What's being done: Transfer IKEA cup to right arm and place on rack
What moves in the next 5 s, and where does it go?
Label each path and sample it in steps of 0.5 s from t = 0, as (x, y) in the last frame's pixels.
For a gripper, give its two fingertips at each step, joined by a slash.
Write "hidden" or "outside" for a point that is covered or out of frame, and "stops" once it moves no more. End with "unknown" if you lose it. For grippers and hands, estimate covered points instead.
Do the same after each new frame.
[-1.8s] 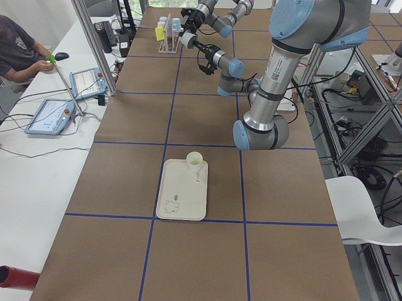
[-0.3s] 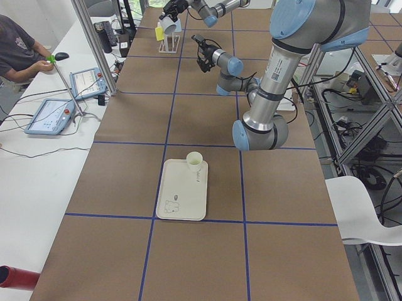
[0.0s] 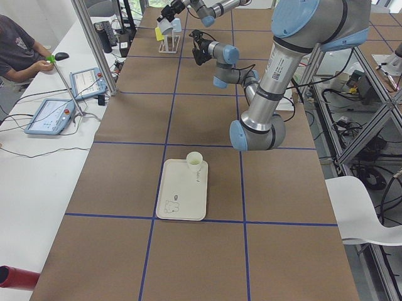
pale grey-blue cup: (165, 26) (165, 23) (164, 20) (167, 19) (171, 17) (172, 18) (173, 20) (174, 23) stops
robot's left gripper: (195, 50)/(190, 35) (189, 58)/(184, 42) (186, 66)/(182, 50) (185, 73)/(182, 56) (186, 76)/(182, 60) (187, 77)/(183, 61) (187, 78)/(183, 61) (187, 78)/(183, 62) (187, 78)/(183, 62) (187, 78)/(183, 61) (182, 80)/(178, 64)
robot's right gripper: (158, 23)/(160, 27) (159, 22)/(160, 23) (158, 17)/(159, 17) (160, 14)/(162, 12) (165, 13)/(166, 10) (166, 14)/(168, 11) (168, 18)/(169, 14) (168, 21)/(169, 17) (168, 22)/(169, 18) (169, 22)/(170, 17) (171, 19)/(171, 14)

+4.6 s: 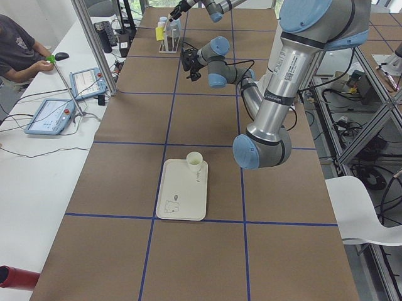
cream cup: (195, 161) (195, 161) (195, 161) (195, 161) (195, 161) (195, 161) (195, 161) (195, 161) (194, 159) (191, 154) (188, 148)
robot's left gripper: (187, 78)/(183, 62) (179, 81)/(175, 65) (172, 97)/(171, 81) (177, 128)/(178, 113) (185, 150)/(186, 135) (187, 161)/(186, 145) (189, 169)/(189, 153) (194, 171)/(194, 156) (195, 170)/(195, 160) (196, 164)/(196, 164) (192, 154)/(192, 154)
robot's right gripper: (170, 22)/(171, 16) (172, 17)/(172, 13) (174, 16)/(175, 14) (179, 29)/(181, 29) (185, 40)/(187, 41) stops

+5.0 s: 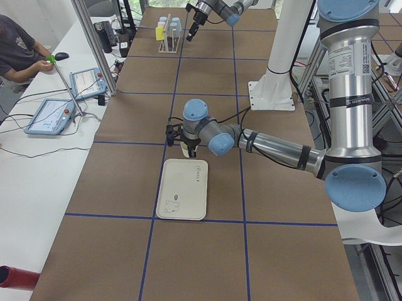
cream cup: (188, 148) hidden hidden (168, 70) (173, 64) (182, 55) (190, 47) (192, 43) (194, 43) stops
robot's left gripper: (190, 153)/(190, 153) (170, 125)/(170, 124) (164, 98)/(164, 97) (168, 81)/(168, 81) (180, 70)/(180, 70) (191, 61)/(191, 61) (196, 52)/(195, 52) (197, 48)/(196, 48) (199, 47)/(199, 47) (200, 47)/(200, 46) (201, 44)/(201, 44)
robot's right gripper: (188, 41)/(189, 42) (188, 38)/(190, 42) (189, 35)/(192, 43) stops

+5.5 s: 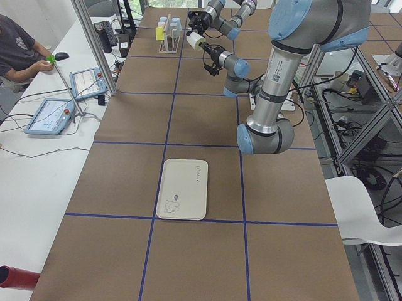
cream cup: (196, 41) (194, 41) (182, 34) (170, 26) (161, 19) (160, 17) (167, 20) (173, 24) (174, 29) (174, 34) (173, 34)
robot's left gripper: (201, 45)/(200, 45) (205, 50)/(198, 41) (205, 51)/(198, 41) (203, 52)/(198, 39) (196, 60)/(191, 45) (191, 70)/(187, 54) (190, 74)/(186, 58) (190, 75)/(186, 60) (191, 75)/(187, 60) (191, 75)/(187, 60) (188, 76)/(184, 61)
robot's right gripper: (188, 35)/(192, 47) (187, 36)/(191, 46) (177, 30)/(180, 39) (161, 20)/(164, 28) (153, 13)/(156, 18) (155, 13)/(157, 13) (161, 16)/(163, 13) (167, 23)/(169, 20) (169, 25)/(170, 21) (170, 28)/(172, 22) (172, 25)/(172, 20)

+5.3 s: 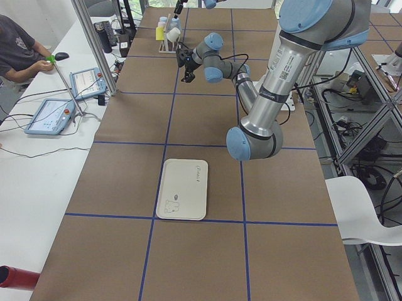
robot's left gripper: (182, 81)/(180, 66) (172, 94)/(173, 80) (165, 122)/(170, 109) (166, 158)/(174, 142) (174, 195)/(183, 175) (181, 216)/(188, 194) (182, 225)/(187, 202) stops
robot's right gripper: (175, 20)/(175, 15) (183, 12)/(182, 8) (190, 8)/(188, 3) (197, 4)/outside (201, 5)/outside (202, 5)/(200, 0) stops

